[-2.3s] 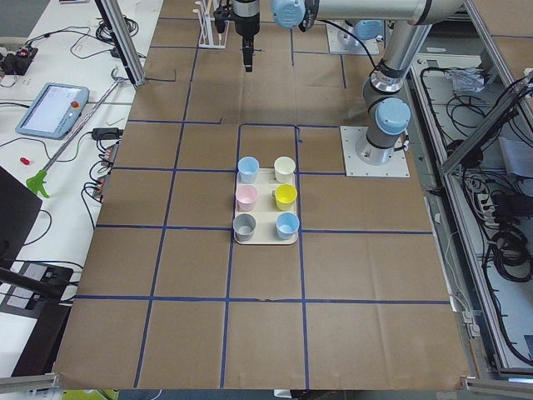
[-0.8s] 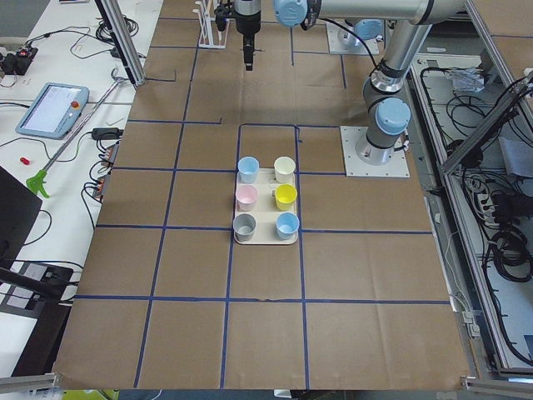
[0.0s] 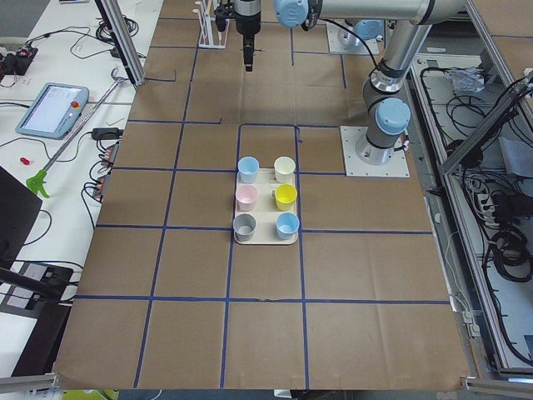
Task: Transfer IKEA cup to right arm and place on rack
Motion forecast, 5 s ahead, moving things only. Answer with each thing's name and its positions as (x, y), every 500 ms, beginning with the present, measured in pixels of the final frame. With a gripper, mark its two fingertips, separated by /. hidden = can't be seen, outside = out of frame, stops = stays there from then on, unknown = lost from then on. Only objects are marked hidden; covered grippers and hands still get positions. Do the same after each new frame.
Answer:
light blue cup: (248, 170) (248, 170) (248, 170) (248, 170) (248, 170) (248, 170) (249, 170) (249, 171) (248, 172) (245, 170) (235, 153)
robot's left gripper: (249, 72)/(250, 55) (246, 82)/(246, 65) (243, 107)/(243, 88) (242, 133)/(242, 114) (234, 157)/(236, 139) (243, 163)/(245, 144) (252, 169)/(253, 150) (257, 173)/(257, 154) (255, 172)/(254, 160) (247, 163)/(247, 163) (236, 149)/(236, 148)
robot's right gripper: outside outside outside outside outside outside outside (260, 1)/outside (248, 7)/(256, 2) (243, 9)/(252, 14) (242, 2)/(251, 15)

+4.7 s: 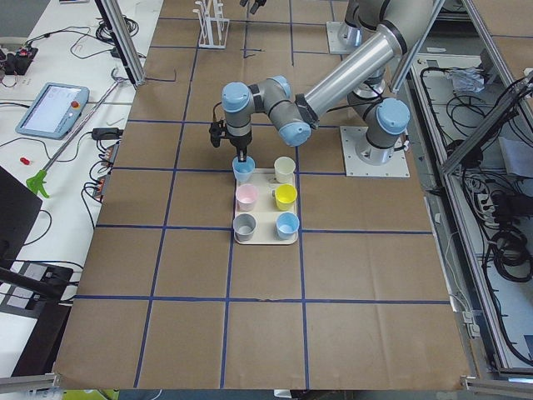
light blue cup: (243, 169) (231, 145) (212, 119) (197, 94) (206, 76) (216, 58) (226, 44) (234, 36) (236, 36) stops
robot's left gripper: (243, 161)/(243, 160) (233, 139)/(233, 138) (218, 115)/(218, 114) (196, 87)/(196, 86) (190, 62)/(191, 62) (213, 46)/(213, 45) (237, 41)/(238, 41) (244, 35)/(245, 34) stops
robot's right gripper: (243, 7)/(252, 15) (243, 2)/(252, 16) (246, 5)/(255, 20) (248, 2)/(256, 18) (252, 0)/(259, 18) (252, 2)/(260, 20) (251, 3)/(259, 21) (249, 3)/(259, 21) (247, 0)/(257, 19) (245, 5)/(255, 23) (238, 12)/(248, 29)

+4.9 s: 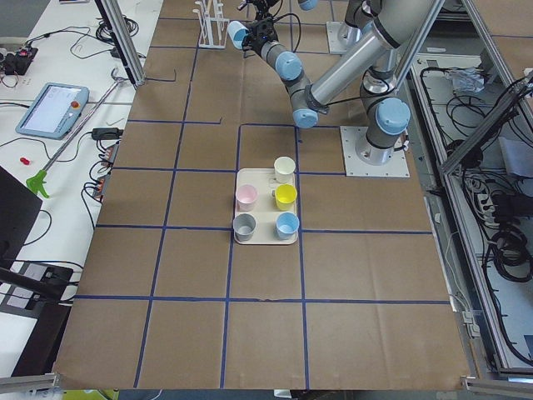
light blue cup: (238, 34) (238, 34) (238, 34) (238, 34) (238, 34) (238, 35) (238, 36) (238, 35) (238, 34) (229, 24) (219, 13)
robot's left gripper: (247, 32)/(248, 32) (248, 32)/(248, 32) (248, 32)/(248, 32) (248, 32)/(248, 32) (247, 33)/(248, 32) (247, 33)/(248, 32) (247, 33)/(248, 32) (242, 34)/(247, 31) (237, 36)/(252, 29) (227, 46)/(246, 35) (212, 59)/(228, 44)
robot's right gripper: (239, 11)/(249, 29) (233, 16)/(244, 33) (233, 20)/(243, 37) (234, 23)/(244, 40) (233, 25)/(244, 41) (234, 27)/(243, 41) (234, 29)/(242, 41) (234, 29)/(242, 41) (234, 28)/(241, 40) (228, 24)/(236, 36) (213, 2)/(220, 14)

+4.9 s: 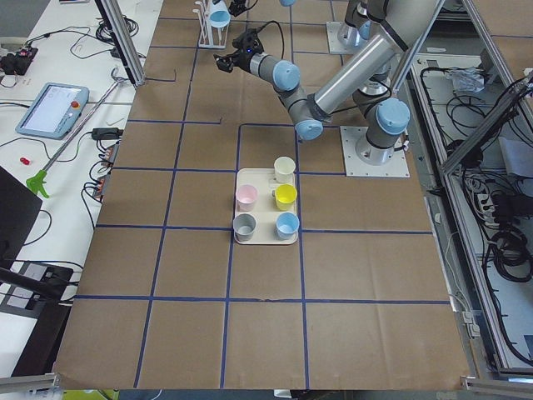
light blue cup: (219, 13) hidden hidden hidden hidden (196, 3) (196, 7) (197, 14) (197, 18) stops
robot's left gripper: (215, 57)/(232, 43) (188, 76)/(200, 58) (187, 86)/(192, 69) (217, 82)/(219, 64) (249, 73)/(247, 55) (265, 75)/(262, 58) (280, 109)/(276, 90) (288, 136)/(285, 115) (284, 153)/(282, 133) (285, 165)/(283, 145) (288, 168)/(286, 149)
robot's right gripper: (214, 4)/(221, 17) outside outside outside outside outside (195, 5)/outside (195, 5)/outside (195, 2)/outside outside outside

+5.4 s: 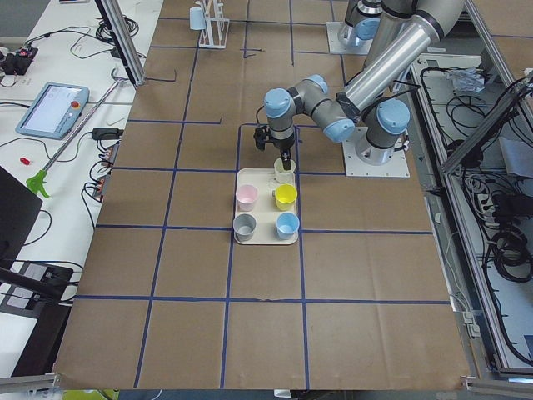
cream cup: (284, 170) (281, 169) (278, 169) (265, 154) (246, 134) (206, 107) (193, 84) (195, 64) (198, 45) (210, 40) (220, 34)
robot's left gripper: (288, 169)/(287, 153) (289, 167)/(288, 162) (280, 161)/(280, 161) (268, 141)/(268, 140) (249, 125)/(249, 124) (211, 103)/(211, 103) (190, 67)/(191, 67) (197, 48)/(198, 48) (210, 43)/(210, 43) (221, 38)/(222, 37) (232, 35)/(233, 34)
robot's right gripper: outside outside/(246, 5) outside/(248, 6) outside/(248, 6) outside/(246, 6) outside/(245, 8) outside/(244, 7) outside/(244, 6) outside/(246, 7) outside/(250, 11) outside/(251, 15)

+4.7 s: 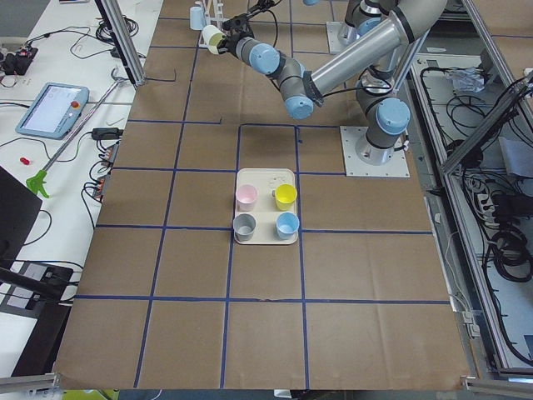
cream cup: (214, 38) (223, 32) (226, 32) stops
robot's left gripper: (225, 38)/(226, 38) (234, 33)/(234, 33) (237, 32)/(238, 32) stops
robot's right gripper: outside/(250, 12) outside/(251, 18) (237, 4)/(246, 24) (229, 13)/(239, 32) (224, 16)/(235, 35) (222, 22)/(232, 40) (221, 24)/(232, 41) (220, 23)/(231, 40) stops

